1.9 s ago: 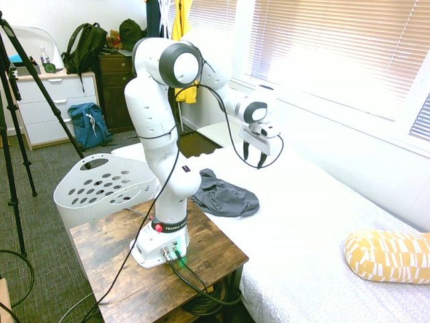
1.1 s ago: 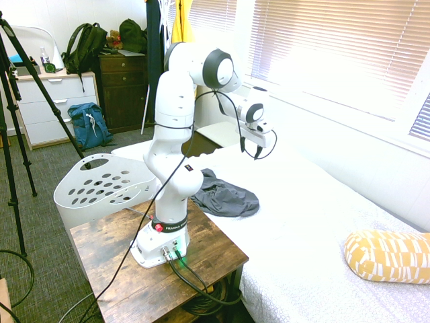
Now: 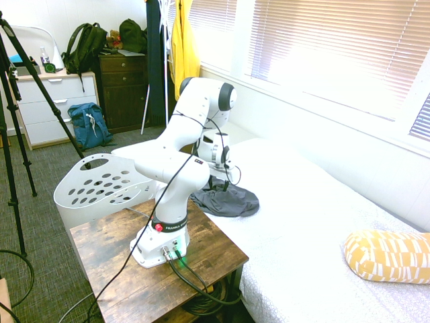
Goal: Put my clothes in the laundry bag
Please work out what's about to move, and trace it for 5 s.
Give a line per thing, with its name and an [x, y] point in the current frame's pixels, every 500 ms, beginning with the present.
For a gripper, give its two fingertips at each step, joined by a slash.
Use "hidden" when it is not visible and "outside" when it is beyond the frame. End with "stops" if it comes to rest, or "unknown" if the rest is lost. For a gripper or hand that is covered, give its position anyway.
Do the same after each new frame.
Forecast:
large grey garment: [224, 199] [224, 199] [224, 199] [224, 199] [224, 199] [223, 195] [211, 177] [175, 158] [129, 156] [131, 172] [133, 188]
robot gripper: [211, 188]/[224, 192] [208, 194]/[224, 198] [209, 194]/[224, 198] [213, 194]/[219, 195] [216, 191]/[219, 191] [220, 171]/[223, 171] [208, 135]/[210, 136] [167, 111]/[170, 112] [119, 118]/[122, 118] [119, 129]/[125, 129] [119, 140]/[129, 139]

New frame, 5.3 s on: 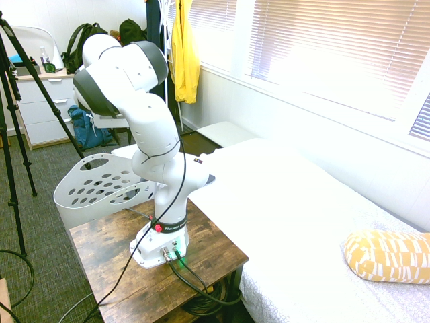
small grey garment: [193, 179] [193, 179] [193, 179] [193, 179] [193, 179] [193, 179] [193, 179] [193, 179] [192, 178] [187, 165] [170, 154]
robot gripper: [120, 145]/[130, 144] [145, 155]/[158, 155] [171, 166]/[186, 167] [178, 175]/[195, 177] [173, 183]/[190, 184] [171, 185]/[187, 186] [174, 185]/[183, 186] [176, 184]/[180, 184] [178, 175]/[181, 175] [178, 147]/[181, 147] [165, 127]/[168, 127]

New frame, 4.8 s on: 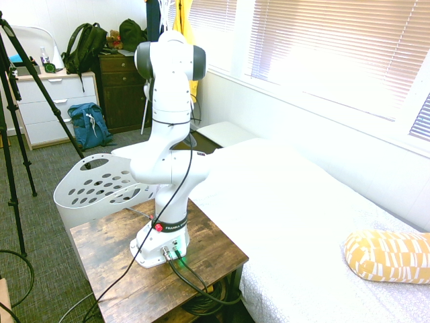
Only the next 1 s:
small grey garment: [181, 149] [153, 161] [124, 172]
robot gripper: [176, 123]/[179, 123] [148, 132]/[151, 132] [120, 141]/[123, 140]

